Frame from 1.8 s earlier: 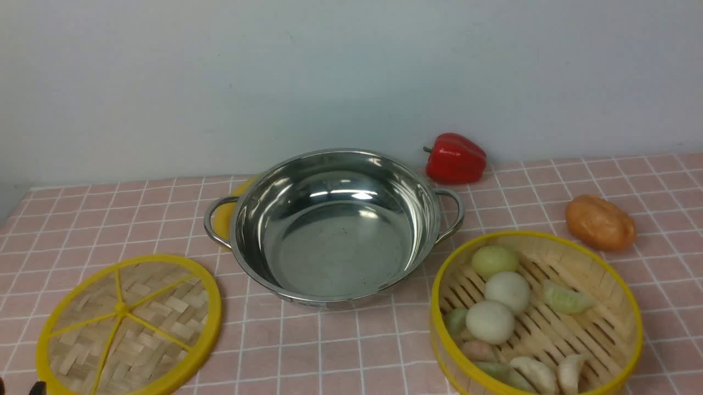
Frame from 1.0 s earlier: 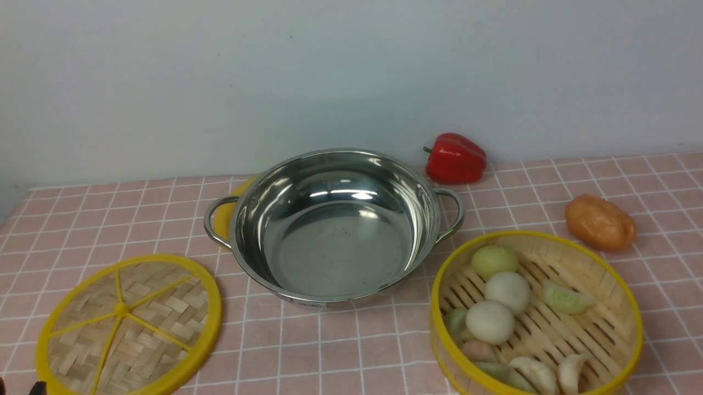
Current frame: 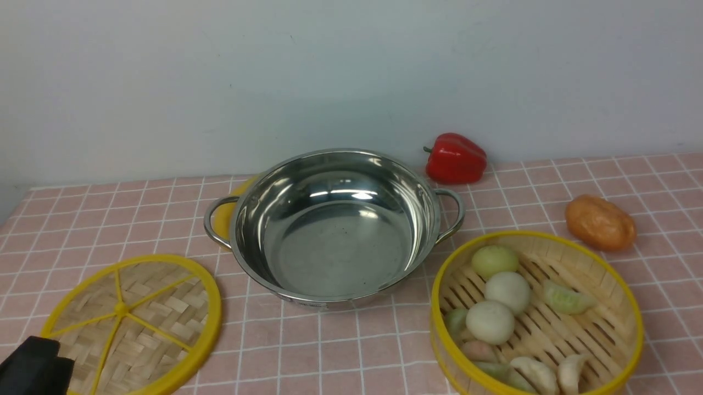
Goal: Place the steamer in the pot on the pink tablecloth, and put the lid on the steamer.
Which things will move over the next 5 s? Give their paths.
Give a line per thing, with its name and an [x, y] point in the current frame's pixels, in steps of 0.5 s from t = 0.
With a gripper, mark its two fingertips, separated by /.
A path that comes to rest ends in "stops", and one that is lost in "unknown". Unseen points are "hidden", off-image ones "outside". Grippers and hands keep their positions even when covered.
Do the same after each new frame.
yellow-rimmed bamboo steamer with buns and dumplings: [536, 321] [536, 321] [536, 321] [536, 321] [536, 321] [582, 339] [501, 155] [405, 188] [339, 214] [334, 223] [333, 226]
robot's left gripper: [50, 359]/[36, 343] outside [86, 204]/[101, 206] [52, 386]/[68, 385] [46, 387]/[63, 385] [46, 385]/[65, 383] [46, 384]/[64, 382] [45, 384]/[65, 382] [46, 378]/[66, 376] [48, 362]/[68, 360] [73, 325]/[91, 322]
robot's right gripper: outside outside outside [670, 279]/[697, 281] [623, 301]/[647, 303] [666, 321]/[673, 321] [590, 130]/[597, 130] [415, 147]/[420, 146] [407, 198]/[411, 197] [396, 204]/[406, 203] [401, 119]/[434, 112]

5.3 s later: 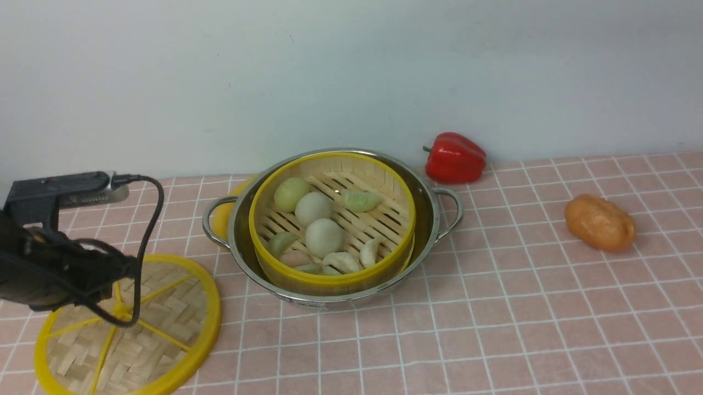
yellow-rimmed woven bamboo lid: [129, 327] [129, 327] [129, 327] [134, 304] [209, 157] [335, 202] [337, 203] [337, 206] [332, 212] stops
robot's left gripper: [95, 293]/[113, 291] [107, 300]/[125, 298] [117, 316]/[136, 314] [88, 312]/[101, 311] [195, 135]/[208, 137] [331, 176]/[342, 180] [323, 178]/[333, 182] [335, 181]/[345, 185] [330, 186]/[340, 190] [327, 192]/[337, 196] [315, 169]/[339, 178]

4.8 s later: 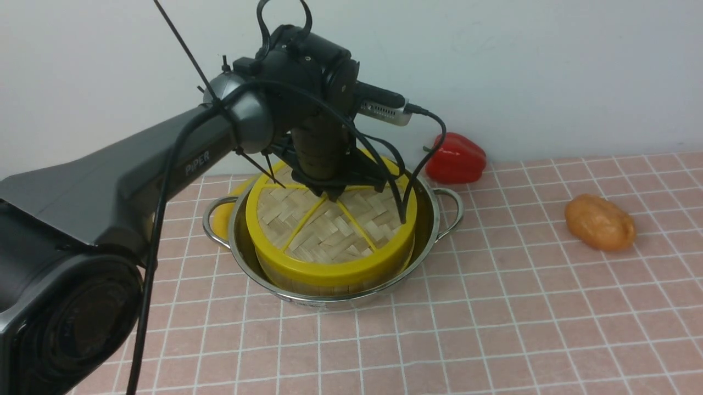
robot's left gripper: [327, 192]/[338, 196] [277, 31]/[338, 51] outside [82, 305]/[82, 305] outside outside/[4, 320] outside outside stops

